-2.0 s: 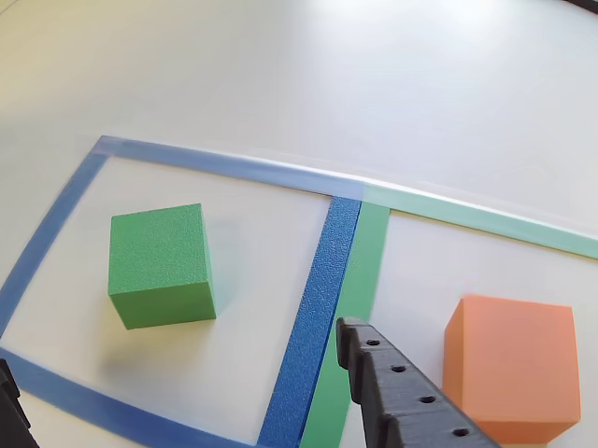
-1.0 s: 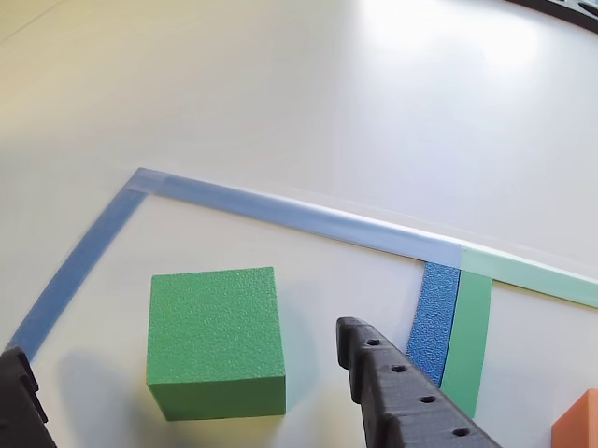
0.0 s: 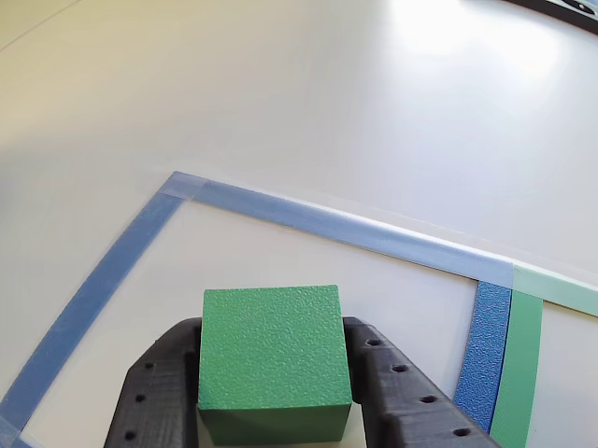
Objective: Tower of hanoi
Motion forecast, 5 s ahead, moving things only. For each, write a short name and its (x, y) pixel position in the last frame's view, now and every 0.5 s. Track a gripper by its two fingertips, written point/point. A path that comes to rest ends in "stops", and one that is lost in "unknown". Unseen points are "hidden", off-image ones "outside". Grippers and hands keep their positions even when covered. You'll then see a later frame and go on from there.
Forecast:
green cube: (275, 364) (275, 364) (275, 364) (275, 364) (275, 364) (275, 364) (275, 364) (275, 364) (275, 364) (275, 365) (275, 397)
small blue cube: hidden hidden (590, 407) (436, 216) (412, 184) (488, 232) (579, 301) (596, 297) hidden hidden hidden
large purple block: hidden hidden (575, 399) (423, 217) (397, 189) (460, 249) (546, 323) (575, 313) (579, 326) (581, 334) (576, 368)
black robot gripper: (196, 321)/(350, 321) (196, 321)/(350, 321) (196, 321)/(350, 321) (196, 321)/(350, 321) (196, 321)/(350, 321) (196, 321)/(350, 321) (196, 321)/(350, 321) (196, 321)/(350, 321) (196, 321)/(350, 321) (176, 322)/(350, 321) (127, 326)/(347, 321)

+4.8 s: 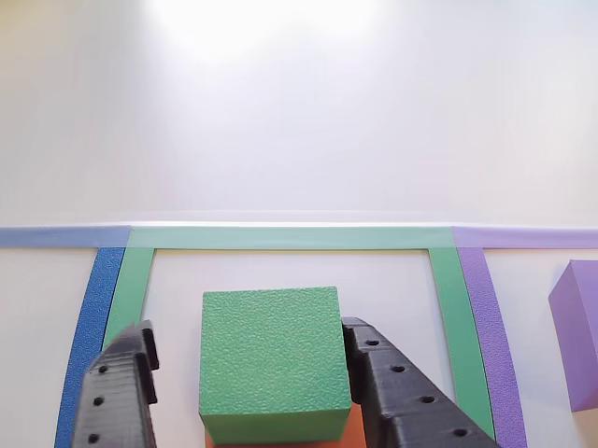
green cube: (275, 366) (277, 443) hidden (127, 291) (56, 298) (16, 368) hidden hidden hidden hidden hidden
small blue cube: hidden (594, 426) (464, 380) (310, 209) (235, 175) (216, 229) (255, 332) (251, 368) (209, 363) (196, 361) (203, 361)
large purple block: (581, 334) (567, 420) (447, 378) (300, 214) (228, 181) (210, 237) (245, 343) (241, 381) (203, 378) (192, 377) (198, 379)
black robot gripper: (145, 324)/(349, 321) (100, 329)/(346, 321) (292, 326)/(346, 321) (273, 326)/(346, 321) (168, 326)/(346, 321) (102, 330)/(346, 321) (64, 337)/(346, 321) (36, 344)/(346, 321) (14, 351)/(346, 321) (18, 350)/(346, 321) (39, 344)/(346, 321)

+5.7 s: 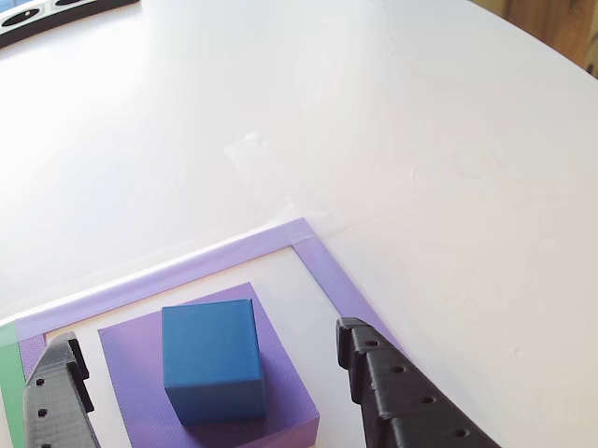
green cube: hidden hidden hidden hidden hidden hidden (239, 265) (277, 242) (253, 348) (240, 376) (247, 378)
small blue cube: (213, 361) (234, 359) (266, 357) (293, 355) stops
large purple block: (207, 381) (225, 378) (244, 377) (267, 379) (308, 393) (361, 340) (423, 235) (470, 227) (511, 312) (534, 339) (546, 342)
black robot gripper: (69, 335)/(346, 321) (143, 325)/(346, 321) (197, 322)/(347, 321) (236, 322)/(349, 321) stops

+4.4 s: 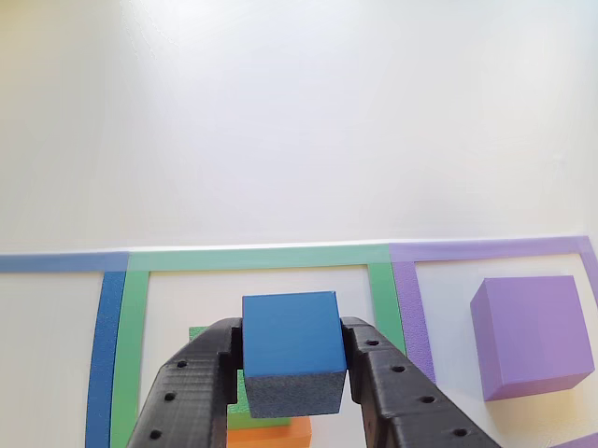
green cube: (239, 376) (246, 378) (252, 380) (261, 379) (267, 383) (266, 399) (194, 413) (126, 300) (67, 260) (1, 384) hidden
small blue cube: (293, 355) (293, 355) (293, 355) (293, 355) (292, 360) (291, 379) (199, 401) (127, 292) (64, 254) hidden hidden
large purple block: (532, 338) (544, 341) (556, 345) (567, 346) (571, 351) (568, 367) (461, 351) (315, 222) (225, 156) (136, 225) (118, 325)
black robot gripper: (236, 322)/(349, 321) (236, 322)/(349, 321) (236, 322)/(349, 321) (236, 322)/(349, 321) (229, 321)/(347, 321) (147, 324)/(346, 321) (256, 324)/(346, 321) (291, 325)/(346, 321) (249, 323)/(346, 321) (81, 332)/(346, 321) (2, 360)/(346, 321)

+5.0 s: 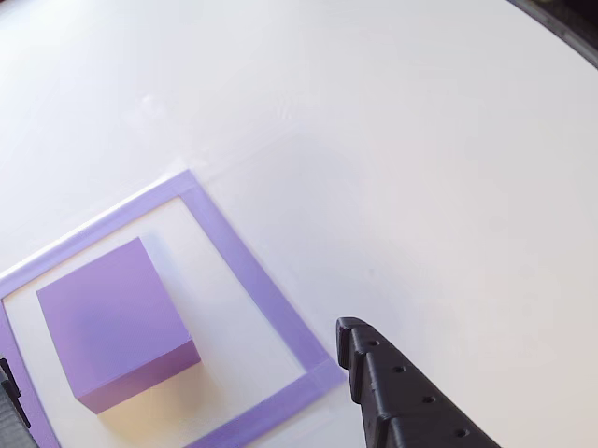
large purple block: (118, 325) (155, 334) (137, 336) (125, 350) (142, 359) (143, 340) (192, 341) (231, 330) (238, 328) stops
black robot gripper: (2, 360)/(346, 321) (0, 371)/(346, 321) (0, 380)/(346, 321) (0, 383)/(346, 321) (0, 383)/(346, 321) (3, 355)/(346, 321) (51, 340)/(346, 321) (106, 329)/(349, 321) (117, 327)/(352, 321) stops

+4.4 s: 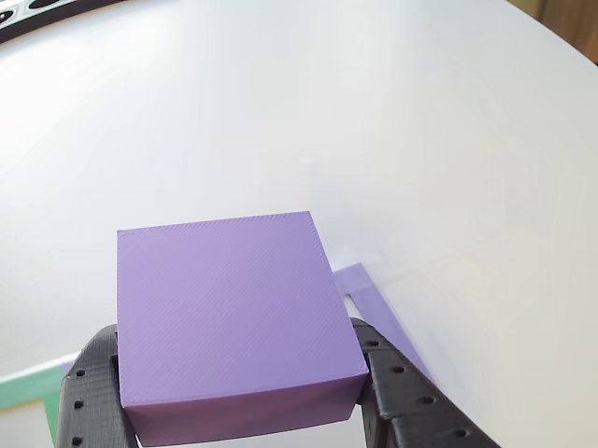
green cube: hidden hidden hidden (370, 308) (459, 369) (538, 418) hidden hidden hidden hidden hidden
small blue cube: hidden hidden hidden (381, 310) (486, 374) (570, 423) hidden hidden hidden hidden hidden

